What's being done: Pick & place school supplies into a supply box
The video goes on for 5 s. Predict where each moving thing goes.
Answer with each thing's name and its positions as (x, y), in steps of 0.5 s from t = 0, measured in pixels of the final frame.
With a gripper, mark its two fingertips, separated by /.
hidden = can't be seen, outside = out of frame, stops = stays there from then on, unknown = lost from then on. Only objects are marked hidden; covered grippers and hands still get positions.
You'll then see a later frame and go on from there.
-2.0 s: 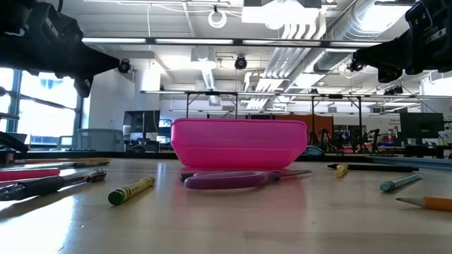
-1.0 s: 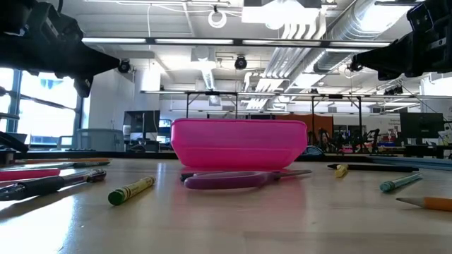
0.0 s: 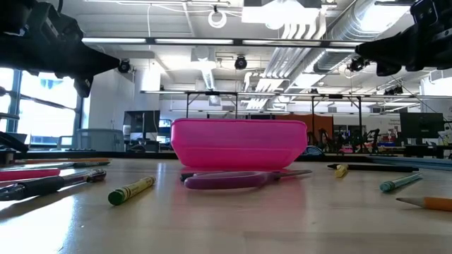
robot's left gripper: (120, 63)/(119, 62) (120, 63)/(119, 62) (120, 63)/(119, 62) (120, 63)/(119, 62) (121, 64)/(120, 62) (123, 47)/(123, 46) (124, 65)/(124, 63) (124, 64)/(124, 62) (123, 63)/(123, 61) (123, 61)/(123, 59) (124, 55)/(124, 53)
robot's right gripper: (358, 49)/(358, 49) (359, 48)/(359, 48) (359, 48)/(359, 48) (359, 35)/(359, 35) outside outside (279, 25)/(279, 25) (239, 67)/(239, 67) (239, 82)/(239, 82) (214, 92)/(214, 92) (213, 85)/(213, 85)

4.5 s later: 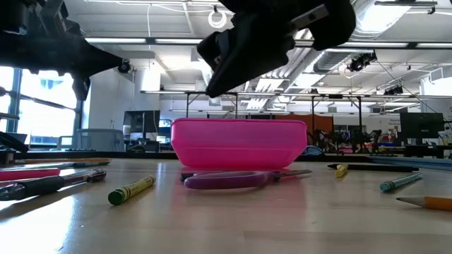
purple scissors: (243, 180) (243, 180) (243, 180) (243, 180) (243, 180) (243, 180) (240, 172) (226, 109) (212, 89) (209, 107) (214, 130)
yellow pen: (342, 171) (342, 171) (342, 171) (342, 171) (342, 171) (342, 171) (353, 169) (359, 170) (359, 170) (361, 171) (367, 171)
robot's right gripper: (211, 91)/(211, 91) (214, 85)/(214, 85) (227, 72)/(227, 72) (240, 77)/(224, 86) (229, 158)/(219, 157) (246, 190)/(235, 187) (235, 190)/(234, 190) (189, 86)/(189, 86) (196, 71)/(196, 71) (211, 120)/(211, 120) (205, 130)/(205, 130)

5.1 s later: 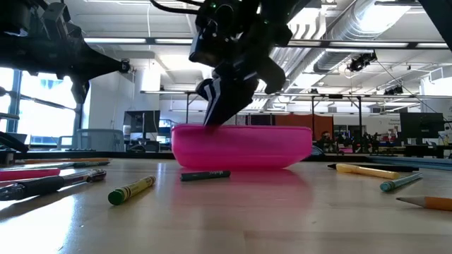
pink plastic supply box: (242, 147) (243, 150) (243, 152) (241, 152) stops
robot's left gripper: (123, 66)/(122, 64) (123, 66)/(122, 64) (123, 66)/(122, 64) (123, 66)/(122, 64) (123, 66)/(122, 64) (123, 66)/(122, 64) (123, 67)/(123, 65) (123, 67)/(123, 65) (123, 67)/(123, 65) (115, 23)/(114, 21) (129, 46)/(128, 44)
robot's right gripper: (205, 131)/(205, 131) (209, 158)/(209, 158) (207, 160)/(205, 158) (207, 159)/(203, 156) (206, 125)/(203, 124) (209, 85)/(203, 90) (207, 108)/(199, 110) (198, 143)/(193, 142) (194, 165)/(189, 163) (195, 168)/(191, 166) (199, 182)/(194, 179)

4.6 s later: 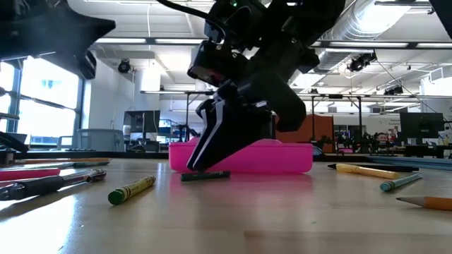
dark green crayon: (205, 176) (208, 165) (211, 155) (238, 97) (280, 147) hidden hidden hidden hidden hidden hidden
black pen: (373, 168) (373, 168) (373, 168) (373, 168) (373, 168) (373, 168) (373, 168) (373, 168) (373, 168) (372, 168) (360, 163)
robot's left gripper: (118, 27)/(116, 25) (129, 46)/(129, 44) (129, 49)/(129, 47) (129, 49)/(129, 47) (129, 49)/(129, 47) (129, 49)/(129, 47) (129, 49)/(129, 47) (129, 49)/(129, 47) (129, 50)/(129, 48) stops
robot's right gripper: (196, 169)/(192, 167) (200, 189)/(194, 185) (195, 172)/(194, 172) (229, 101)/(229, 101) (267, 160)/(267, 160) (256, 150)/(254, 149) (285, 98)/(284, 98) (339, 137)/(339, 137) (365, 160)/(366, 158) (367, 180)/(367, 178) (354, 172)/(353, 172)

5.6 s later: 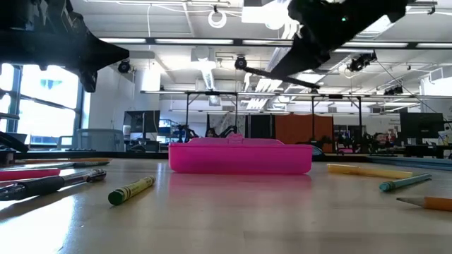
pink plastic supply box: (240, 156) (240, 156) (240, 156) (249, 157) (249, 157) (249, 157) (249, 157) (230, 153) (227, 156) stops
black pen: (281, 78) (253, 147) hidden hidden hidden hidden hidden hidden hidden hidden hidden
yellow pen: (369, 171) (369, 171) (369, 171) (369, 171) (369, 171) (369, 171) (372, 170) (305, 126) (288, 78) hidden hidden
robot's right gripper: (269, 78)/(269, 78) (237, 151)/(237, 151) (235, 150)/(234, 149) (258, 125)/(257, 123) (346, 134)/(347, 134) (344, 172)/(349, 171) (345, 178)/(346, 178) (311, 124)/(311, 123) (231, 67)/(232, 67) (219, 141)/(219, 141) (250, 62)/(247, 65)

